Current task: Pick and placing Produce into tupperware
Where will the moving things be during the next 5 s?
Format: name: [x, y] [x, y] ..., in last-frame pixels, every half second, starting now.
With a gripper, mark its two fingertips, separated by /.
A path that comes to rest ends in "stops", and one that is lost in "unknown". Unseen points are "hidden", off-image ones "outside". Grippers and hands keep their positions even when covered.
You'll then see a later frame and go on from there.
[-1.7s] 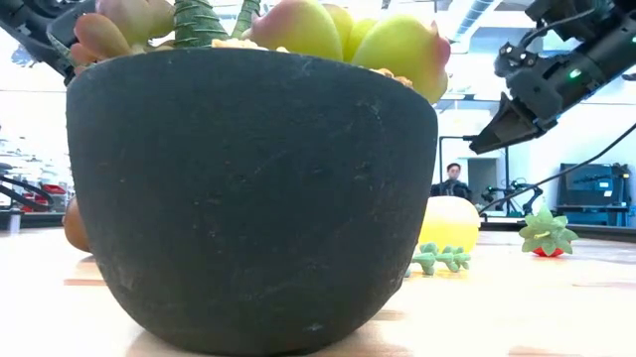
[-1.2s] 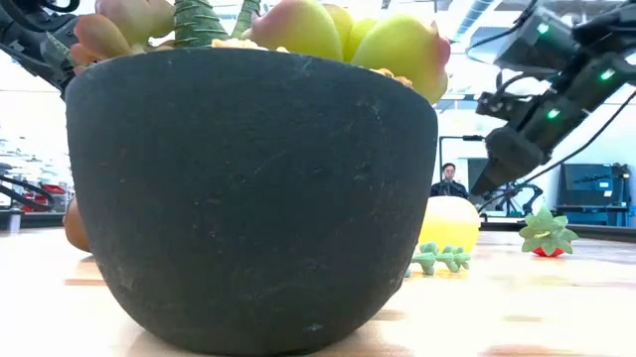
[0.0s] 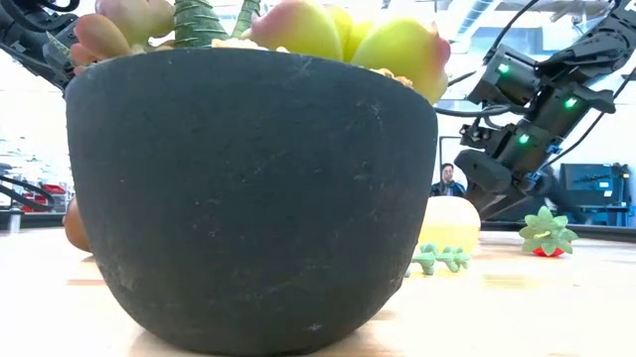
robot's right gripper: [460, 220]/[478, 218] [467, 224]/[488, 224] [465, 224]/[485, 225] [458, 237]/[477, 236] [460, 236]/[471, 235] [458, 234]/[466, 233] [420, 202]/[427, 202] [391, 175]/[395, 177] [384, 165]/[387, 169] [377, 161]/[381, 165] [368, 185]/[373, 187]

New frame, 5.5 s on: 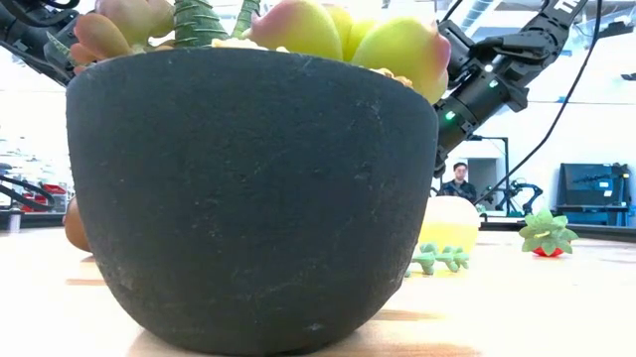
robot's left gripper: [174, 131]/[174, 119] [177, 127]/[176, 112] [179, 126]/[177, 110] [191, 145]/[177, 145] [214, 178]/[214, 177] [235, 203]/[237, 203] [257, 219]/[260, 222] [254, 224]/[256, 228] [255, 224]/[257, 227] [256, 224]/[256, 227] [253, 206]/[253, 208]
robot's right gripper: [370, 188]/[377, 191] [369, 162]/[377, 167] [421, 143]/[422, 149] [456, 164]/[455, 170] [474, 171]/[472, 174] stops

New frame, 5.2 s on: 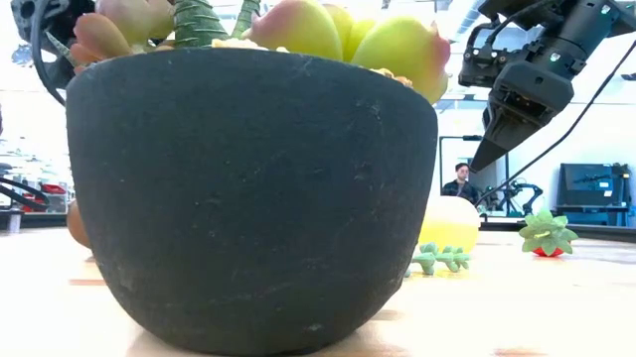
robot's left gripper: [251, 181]/[251, 182] [266, 149]/[268, 150] [281, 141]/[284, 141] [301, 168]/[304, 169] [299, 180]/[302, 181] [298, 182]/[301, 182] [301, 176]/[306, 177] [298, 167]/[304, 172] [295, 140]/[297, 142] [278, 144]/[272, 143] [270, 151]/[263, 149]
robot's right gripper: [474, 169]/[472, 170] [470, 166]/[468, 168] [468, 165]/[466, 167] [465, 163]/[463, 166] [475, 185]/[472, 185] [474, 186]/[472, 187] [473, 186]/[472, 187] [473, 186]/[472, 187] [483, 184]/[478, 190] [540, 179]/[522, 195] [553, 191]/[524, 192]

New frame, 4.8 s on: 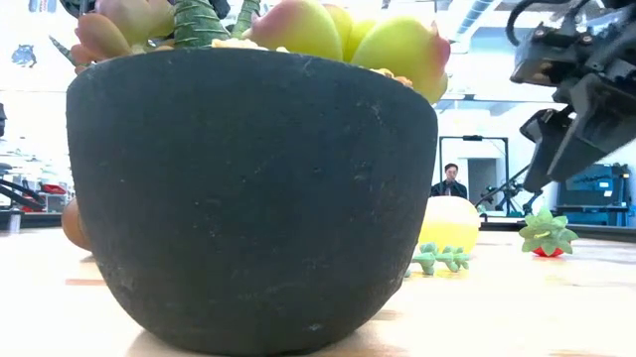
red strawberry with green leaves: [548, 234] [538, 232] [540, 233] [537, 233] [532, 232] [532, 231] [504, 220] [469, 181] hidden hidden hidden
robot's left gripper: [274, 148]/[267, 146] [268, 152]/[260, 148] [267, 152]/[261, 148] [264, 156]/[257, 151] [262, 155]/[254, 150] [262, 155]/[254, 150] [262, 155]/[254, 151] [260, 158]/[251, 154] [252, 165]/[242, 163] stops
robot's right gripper: [550, 178]/[526, 188] [560, 237]/[529, 227] [557, 255]/[525, 242] [539, 251]/[512, 239] [535, 249]/[517, 241] [534, 248]/[517, 241] [505, 238]/[493, 231] [471, 196]/[461, 190] [407, 143]/[402, 139] [374, 142]/[374, 139] [376, 145]/[375, 144]

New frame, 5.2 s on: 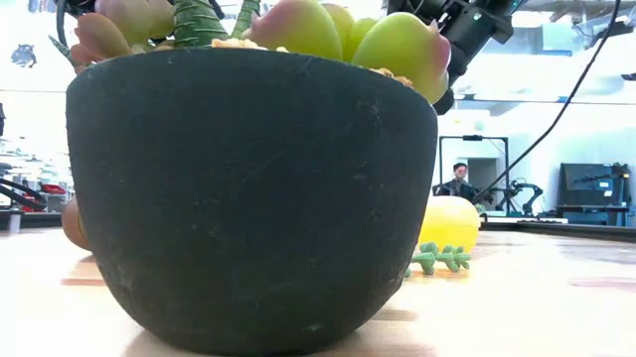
robot's left gripper: [248, 169]/[237, 168] [205, 137]/[190, 134] [172, 96]/[159, 92] [176, 115]/[170, 115] [190, 137]/[190, 134] [213, 171]/[214, 173] [250, 205]/[250, 207] [264, 211]/[264, 213] [272, 213]/[271, 216] [270, 217]/[268, 221] [270, 218]/[268, 221]
robot's right gripper: [378, 146]/[377, 145] [392, 150]/[388, 148] [413, 147]/[411, 147] [464, 117]/[460, 120] [487, 110]/[479, 116] [495, 107]/[487, 112] [497, 109]/[489, 114] stops

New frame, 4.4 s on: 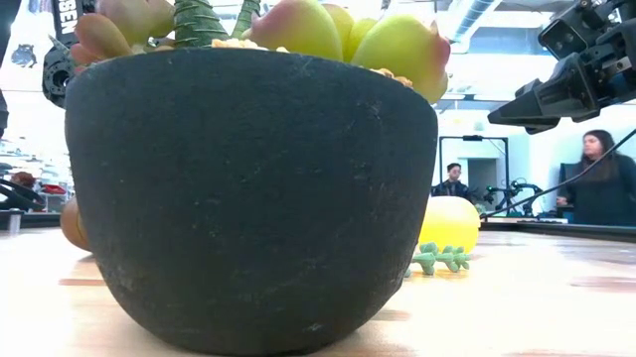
robot's left gripper: [271, 216]/[270, 219] [270, 218]/[268, 221] [274, 219]/[273, 223] [272, 223]/[271, 225] [272, 223]/[271, 225] [272, 223]/[271, 225] [265, 226]/[264, 227] [244, 191]/[244, 192] [263, 144]/[262, 143] [295, 159]/[294, 160] [306, 180]/[305, 181]

